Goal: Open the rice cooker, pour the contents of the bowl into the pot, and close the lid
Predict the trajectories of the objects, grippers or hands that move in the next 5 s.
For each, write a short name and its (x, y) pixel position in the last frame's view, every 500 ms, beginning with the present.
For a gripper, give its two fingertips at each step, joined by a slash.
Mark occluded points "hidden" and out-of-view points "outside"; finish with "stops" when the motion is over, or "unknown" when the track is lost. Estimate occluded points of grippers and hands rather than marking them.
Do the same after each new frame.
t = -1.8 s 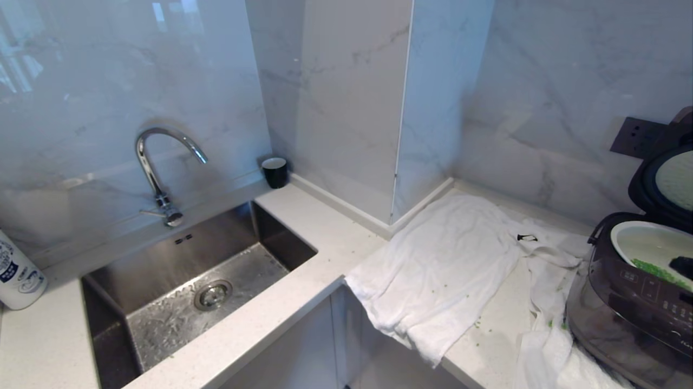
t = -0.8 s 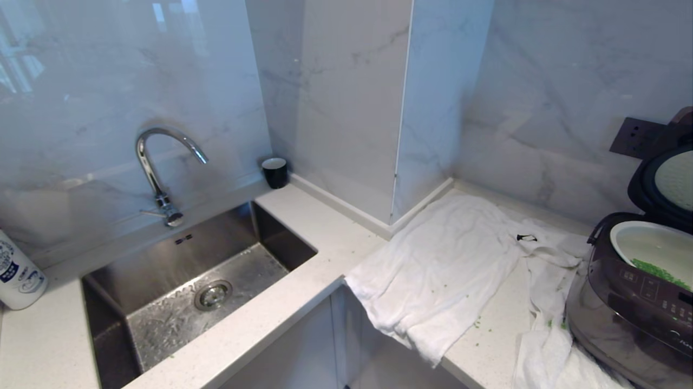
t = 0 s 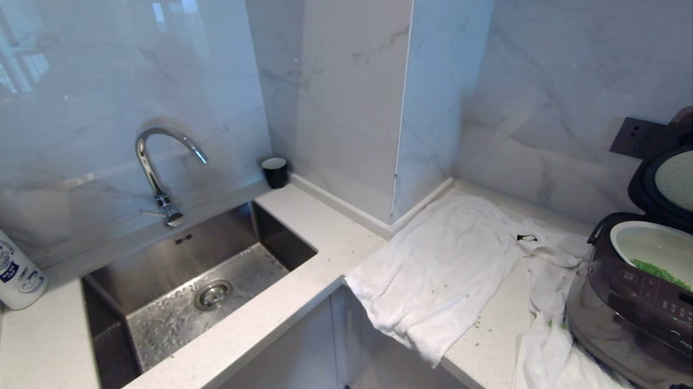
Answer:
rice cooker lid: (674, 178) (674, 178) (674, 178) (674, 178) (672, 173) (668, 164) (617, 146) (487, 129) (383, 123) (359, 122) (362, 132)
pink bowl: hidden hidden hidden hidden hidden hidden (681, 377) (585, 338) (491, 308) (469, 303) (485, 335)
chopped green vegetables: hidden hidden hidden hidden hidden hidden hidden (542, 335) (491, 320) (468, 314) (483, 350)

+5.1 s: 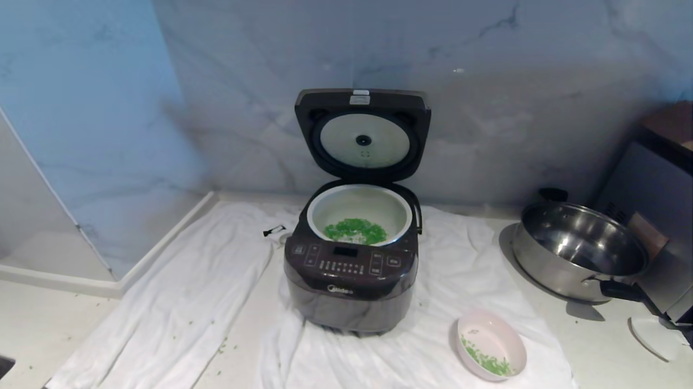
pink bowl: (491, 346) (503, 367) stops
chopped green vegetables: (488, 362) (488, 378) stops
robot's right gripper: outside outside outside outside (683, 360)/(684, 361) outside (576, 382)/outside (538, 377)/outside (518, 383)/outside (502, 381)/outside (511, 383)/(535, 387)

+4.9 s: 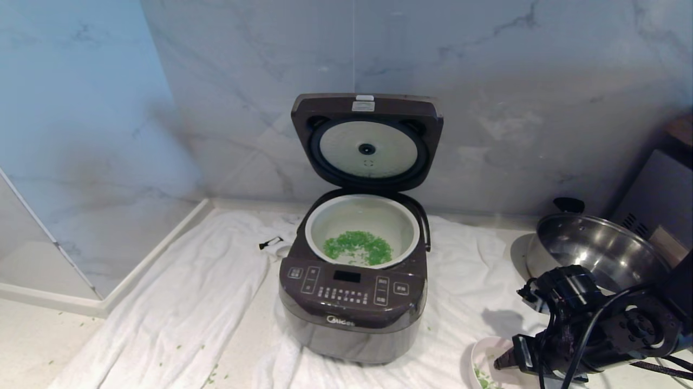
chopped green vegetables: (488, 381) (479, 378) (481, 374) (489, 371) stops
robot's left gripper: outside outside outside outside outside outside (123, 229)/(124, 230) (313, 147)/(314, 148) (371, 147)/(372, 148) (370, 142)/(372, 142) (378, 124)/(380, 124)
robot's right gripper: (508, 381)/(539, 387) outside outside (541, 388)/outside (543, 385)/(545, 385) (546, 388)/(547, 388) (544, 388)/(546, 388) outside stops

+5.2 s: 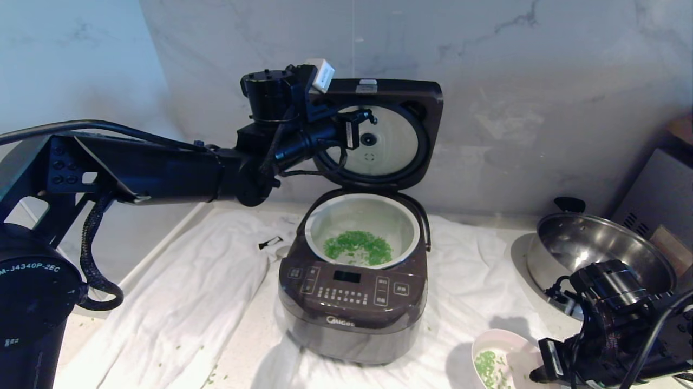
pink bowl: (511, 366) (511, 367) (510, 367) (512, 369) (515, 371) (521, 369) (523, 367) (522, 366) (524, 367) (534, 365) (547, 353)
chopped green vegetables: (492, 371) (491, 371) (491, 372) (492, 373) (495, 374) (500, 372) (501, 371) (501, 370) (504, 370) (515, 368) (532, 361)
robot's left gripper: (381, 119)/(382, 119) (379, 112)/(381, 113) (377, 117)/(378, 117) (363, 136)/(365, 136) (306, 165)/(308, 165) (238, 245)/(240, 245) (129, 300)/(130, 301) outside outside outside outside
robot's right gripper: outside outside outside outside outside outside outside outside outside outside (575, 374)/(576, 375)

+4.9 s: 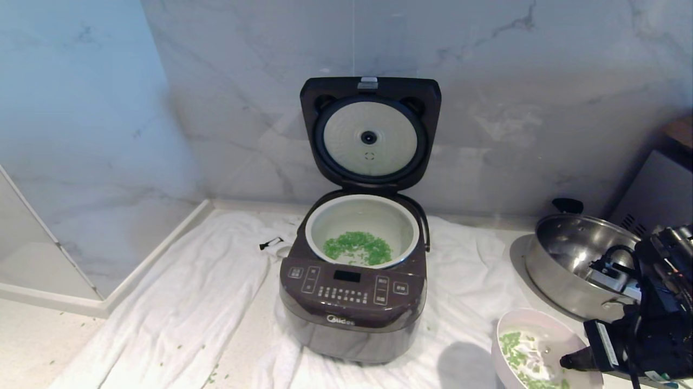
pink bowl: (545, 358) (553, 341) (542, 302) (515, 257) (486, 236) (458, 222) (441, 219) (426, 211) (412, 205) (398, 202) (385, 204)
chopped green vegetables: (530, 364) (539, 351) (530, 309) (506, 262) (480, 240) (454, 225) (438, 221) (423, 214) (409, 209) (396, 209) (385, 212)
robot's right gripper: (573, 379)/(575, 379) (578, 360)/(580, 360) (567, 318)/(568, 319) (539, 273)/(540, 273) (507, 249)/(508, 249) (480, 239)/(482, 240) (465, 239)/(466, 239) (455, 225)/(456, 226) (432, 221)/(433, 221) (419, 223)/(420, 224) (408, 218)/(408, 219)

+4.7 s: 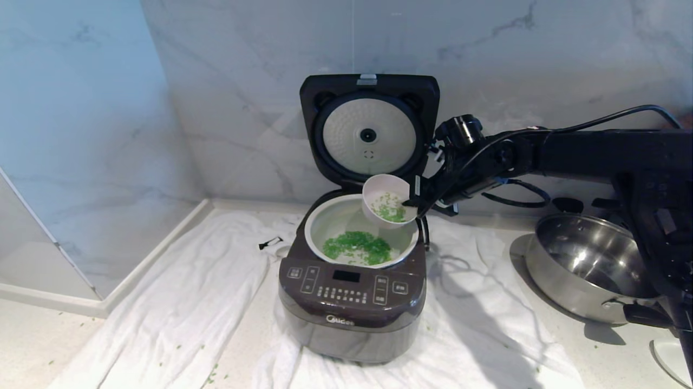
pink bowl: (391, 201) (380, 206) (370, 211) (362, 213) (355, 214) (359, 215) (353, 205) (341, 189) (338, 181) (338, 175) (361, 176)
chopped green vegetables: (390, 209) (381, 216) (373, 223) (366, 227) (361, 231) (361, 239) (359, 243) stops
robot's right gripper: (412, 220)/(413, 220) (402, 224)/(403, 224) (392, 227)/(393, 227) (394, 225)/(395, 225) (386, 225)/(387, 226) (391, 221)/(392, 221) (375, 207)/(376, 207) (371, 179)/(372, 179) (371, 171)/(372, 170) (373, 167)/(374, 166) (397, 171)/(398, 171)

